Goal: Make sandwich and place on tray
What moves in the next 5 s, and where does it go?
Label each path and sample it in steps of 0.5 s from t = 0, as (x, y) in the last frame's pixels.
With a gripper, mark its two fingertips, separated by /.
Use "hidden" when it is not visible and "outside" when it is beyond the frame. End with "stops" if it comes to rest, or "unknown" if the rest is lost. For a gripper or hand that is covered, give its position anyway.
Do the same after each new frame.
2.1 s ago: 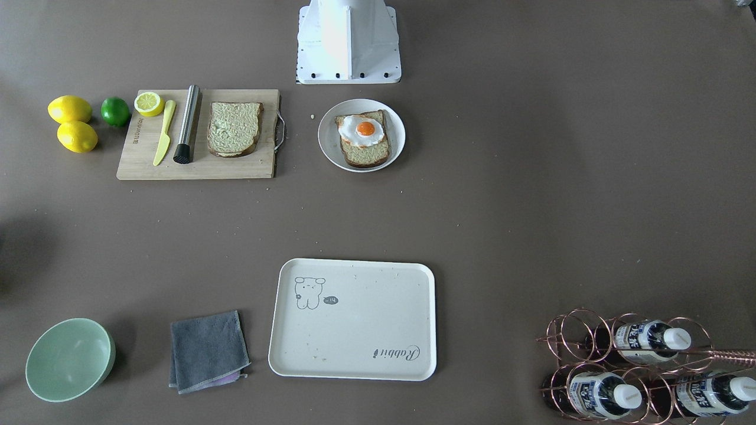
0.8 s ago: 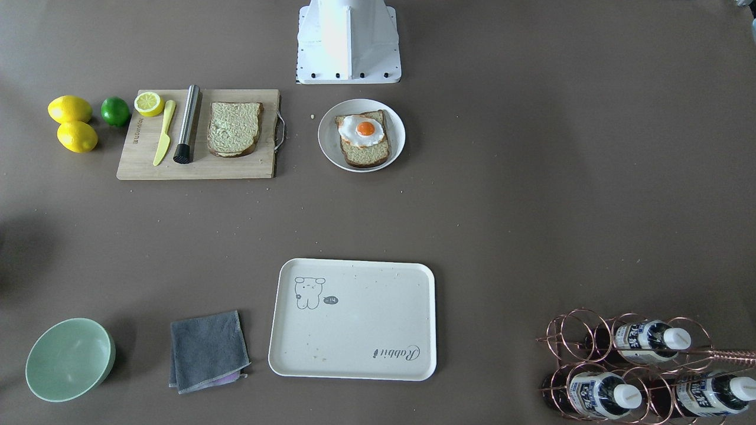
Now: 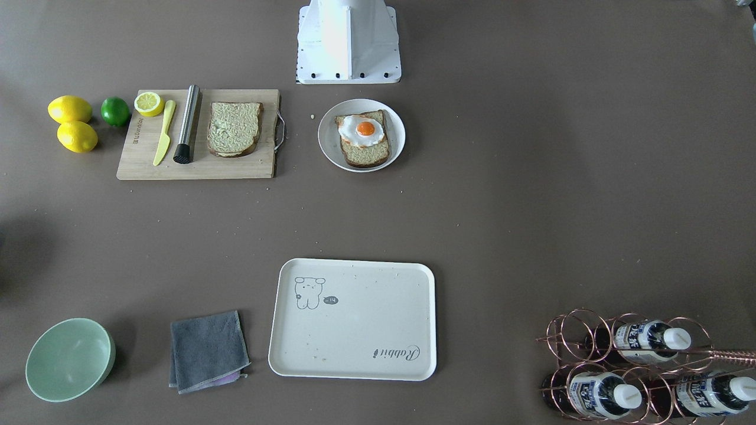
robot's left gripper: outside outside outside outside outside outside outside outside outside/(728, 200) (666, 211)/(622, 204) (589, 197)/(549, 192)
robot's right gripper: outside outside outside outside outside outside outside outside outside outside (114, 193)/(71, 202)

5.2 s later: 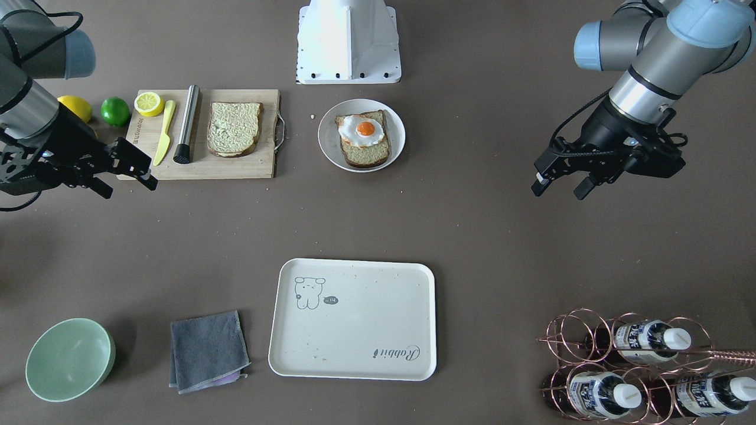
plain bread slice: (234, 129) (234, 129) (234, 129) (234, 129) (234, 129) (234, 129) (234, 129) (238, 129) (247, 128) (261, 122) (299, 124)
robot's right gripper: (154, 186)/(112, 194) (223, 155)/(185, 162) (241, 130)/(206, 136) (239, 125)/(211, 130) (234, 125)/(206, 129) (230, 126)/(202, 130) (229, 129)/(205, 132) (228, 132)/(206, 134) (224, 131)/(221, 131) (237, 123)/(234, 123) (285, 118)/(283, 119)

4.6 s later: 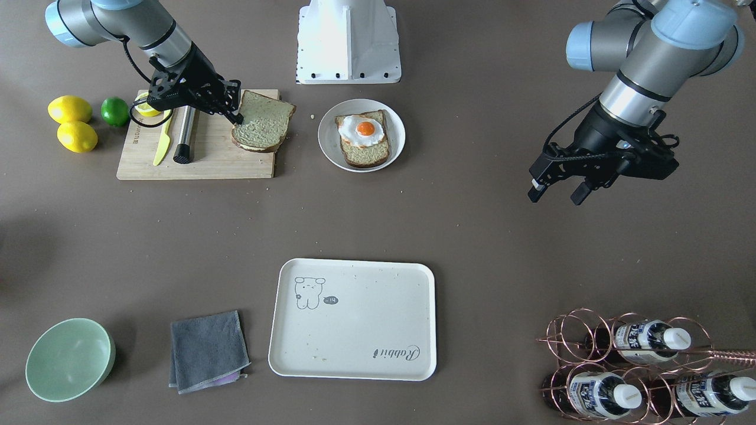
plain bread slice: (263, 122) (305, 124) (348, 127) (367, 129) stops
robot's left gripper: (572, 203)/(533, 200) (573, 203)/(534, 200) (574, 205)/(534, 203) (576, 206)/(537, 205) (576, 207)/(537, 206) (570, 207)/(531, 205) (533, 201)/(495, 198) (466, 177)/(430, 174) (430, 160)/(405, 157) (418, 149)/(399, 147) (411, 144)/(395, 142)
robot's right gripper: (240, 122)/(237, 122) (295, 118)/(293, 119) (338, 128)/(336, 129) (348, 133)/(346, 134) (347, 132)/(345, 133) (351, 126)/(327, 137) (333, 140)/(301, 152) (291, 173)/(258, 181) (270, 186)/(237, 191) (265, 190)/(231, 195) (263, 192)/(229, 197)

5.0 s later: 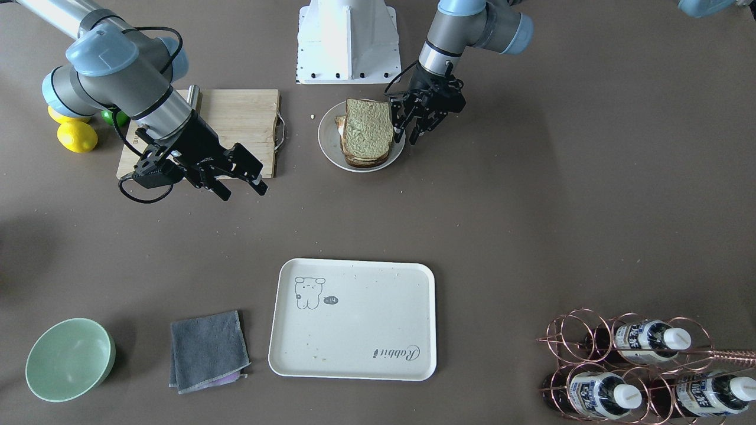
plain bread slice: (367, 130) (367, 130) (367, 130) (366, 132) (369, 161) (371, 205) (365, 251) (359, 297) (356, 309) stops
round white plate: (361, 135) (361, 135) (361, 136) (361, 137) (362, 166) (363, 210) (359, 256) (355, 302) (351, 314) stops
bread slice with egg topping: (364, 138) (364, 138) (364, 139) (363, 141) (364, 170) (364, 214) (360, 259) (355, 303) (351, 315) stops
fried egg: (361, 130) (361, 130) (361, 131) (361, 133) (360, 161) (360, 205) (355, 250) (350, 295) (347, 307) stops
robot's left gripper: (411, 144)/(396, 142) (409, 142)/(396, 140) (400, 138)/(399, 138) (401, 137)/(400, 137) (411, 151)/(410, 151) (410, 196)/(409, 196) (411, 262)/(410, 262) (398, 288)/(397, 289) (394, 284)/(392, 286) (418, 285)/(401, 294) (437, 273)/(415, 283)

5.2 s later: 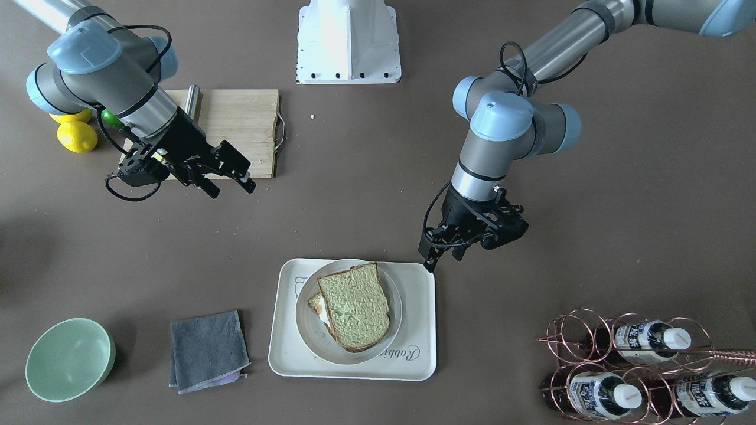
robot's left gripper: (454, 260)/(427, 271) (533, 209)/(493, 216) (634, 195)/(588, 198) outside/(721, 171) outside outside outside stops
robot's right gripper: (251, 190)/(218, 195) (215, 198)/(181, 201) (115, 224)/(68, 226) outside outside outside outside outside outside outside outside

